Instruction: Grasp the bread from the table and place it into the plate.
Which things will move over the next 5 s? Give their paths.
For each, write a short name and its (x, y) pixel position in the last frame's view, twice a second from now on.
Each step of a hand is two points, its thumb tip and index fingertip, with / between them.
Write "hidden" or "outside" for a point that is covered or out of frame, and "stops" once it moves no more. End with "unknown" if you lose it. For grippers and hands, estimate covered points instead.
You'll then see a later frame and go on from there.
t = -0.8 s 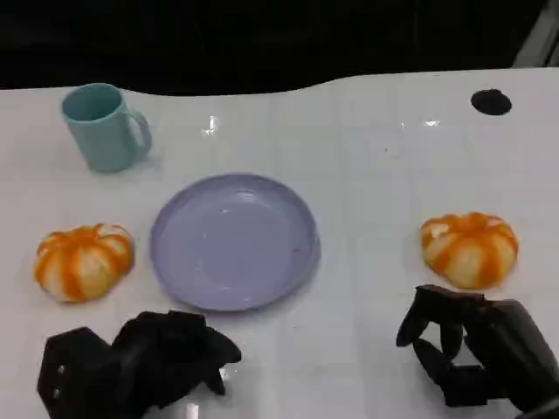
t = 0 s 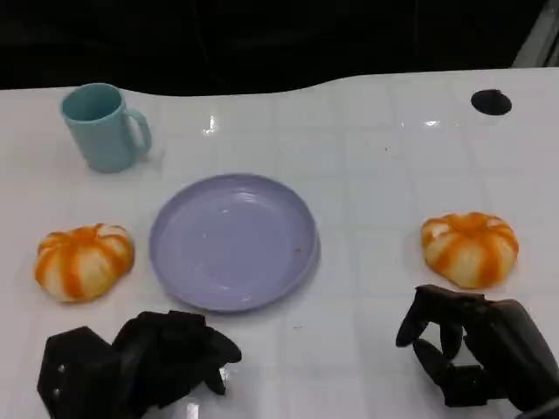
orange striped bread: (470, 250) (470, 250) (470, 250) (470, 250) (470, 250) (470, 250) (470, 250) (445, 238) (421, 227) (397, 216) (314, 226)
right robot hand: (416, 342)/(399, 344) (410, 333)/(390, 321) (404, 324)/(382, 299) (426, 297)/(416, 213) (453, 286)/(444, 185) (456, 287)/(446, 199) (459, 288)/(448, 212) (440, 278)/(426, 211) (420, 268)/(404, 210) (401, 258)/(383, 209) (323, 266)/(301, 221)

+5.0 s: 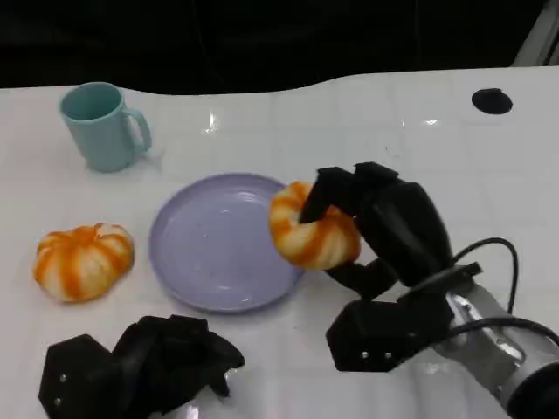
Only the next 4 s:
orange striped bread: (314, 226) (273, 233) (247, 246) (246, 259) stops
right robot hand: (323, 266)/(301, 221) (285, 270)/(257, 219) (255, 272)/(224, 205) (257, 278)/(230, 187) (302, 305)/(273, 205) (357, 315)/(331, 237) (394, 322)/(371, 302) (419, 339)/(399, 340) (421, 349)/(402, 352)

